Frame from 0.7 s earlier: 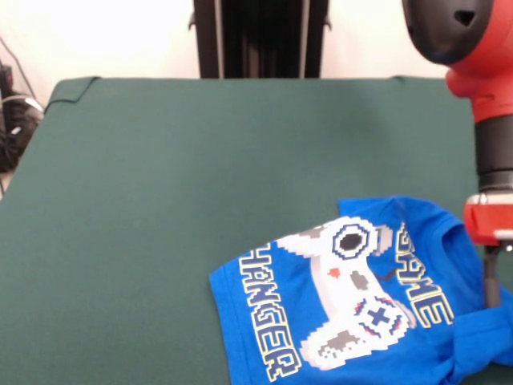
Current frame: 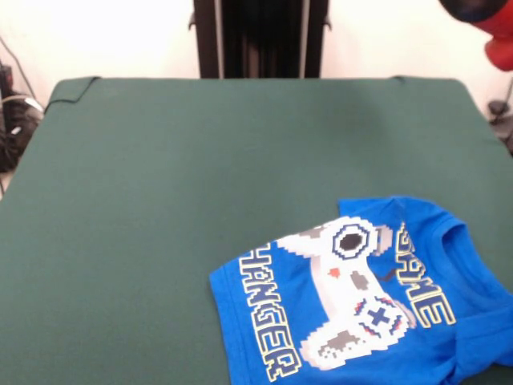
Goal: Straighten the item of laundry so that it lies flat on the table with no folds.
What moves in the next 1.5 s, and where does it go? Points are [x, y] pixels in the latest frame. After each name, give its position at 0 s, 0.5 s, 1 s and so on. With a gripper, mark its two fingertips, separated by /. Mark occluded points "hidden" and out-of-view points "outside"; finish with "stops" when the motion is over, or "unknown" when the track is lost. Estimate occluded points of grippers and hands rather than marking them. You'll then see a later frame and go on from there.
gripper: outside outside outside outside/[473, 226]

